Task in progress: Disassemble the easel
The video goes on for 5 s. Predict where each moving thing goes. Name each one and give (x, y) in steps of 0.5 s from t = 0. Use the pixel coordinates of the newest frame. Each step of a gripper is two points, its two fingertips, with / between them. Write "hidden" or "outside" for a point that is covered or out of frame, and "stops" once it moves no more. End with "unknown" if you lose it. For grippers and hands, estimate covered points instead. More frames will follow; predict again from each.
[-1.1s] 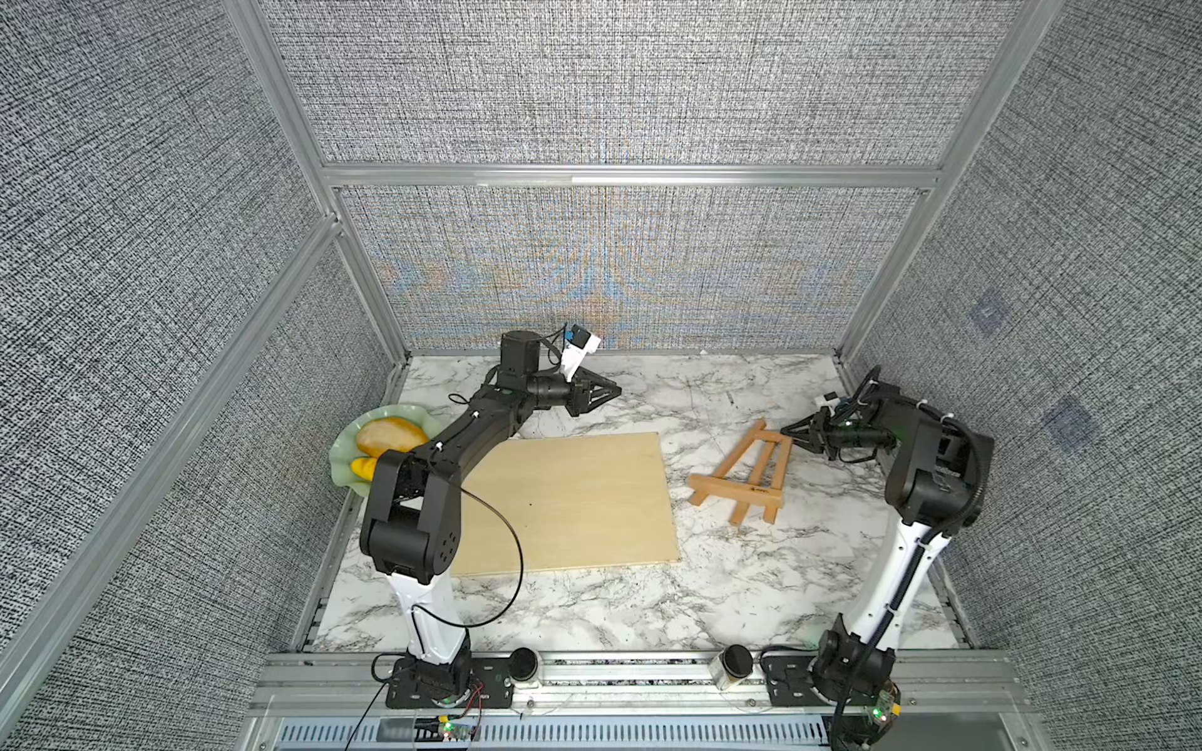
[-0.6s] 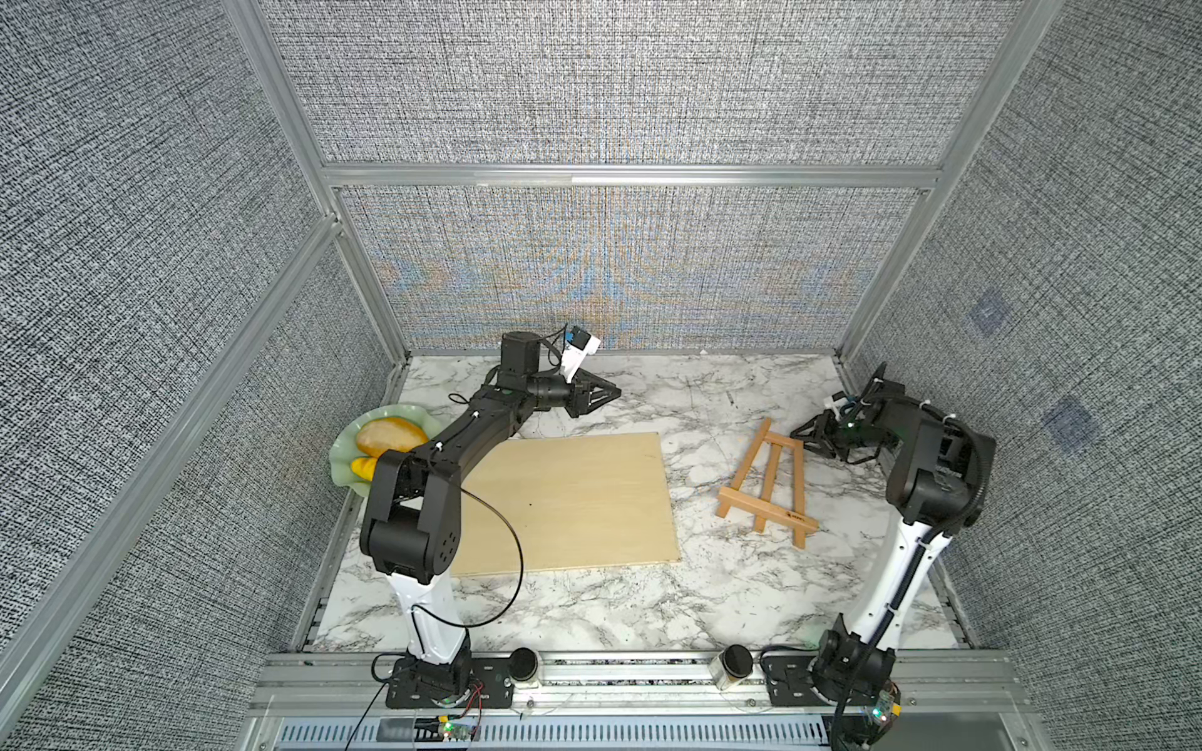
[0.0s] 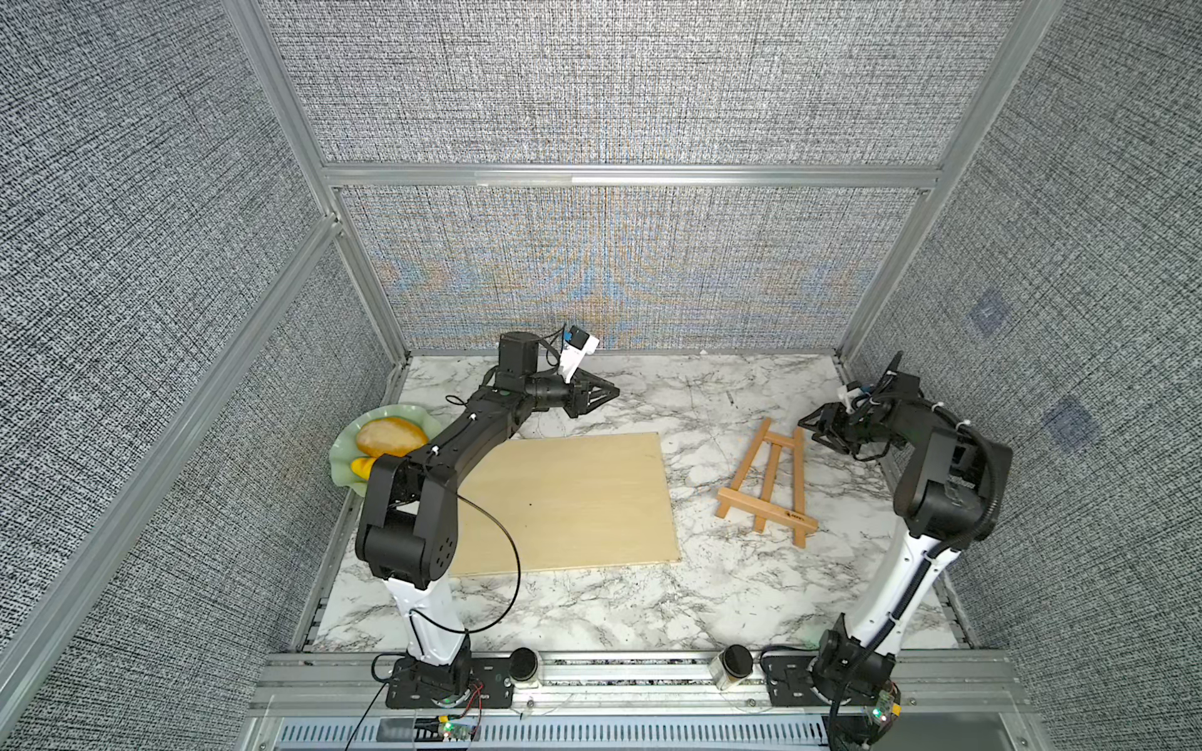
left gripper: (616, 387)/(620, 392) (587, 383)/(595, 390) (543, 380)/(558, 386) (495, 386)/(519, 390) (438, 429)/(478, 425) (426, 464)/(473, 454) (432, 473)/(477, 466) (434, 462)/(479, 454) stops
right gripper: (809, 437)/(798, 422) (805, 424)/(800, 412) (786, 415)/(794, 407) (771, 412)/(791, 409) (778, 435)/(805, 434) (774, 439)/(808, 437) (793, 454)/(832, 453) (793, 467)/(841, 464) (787, 452)/(840, 451) stops

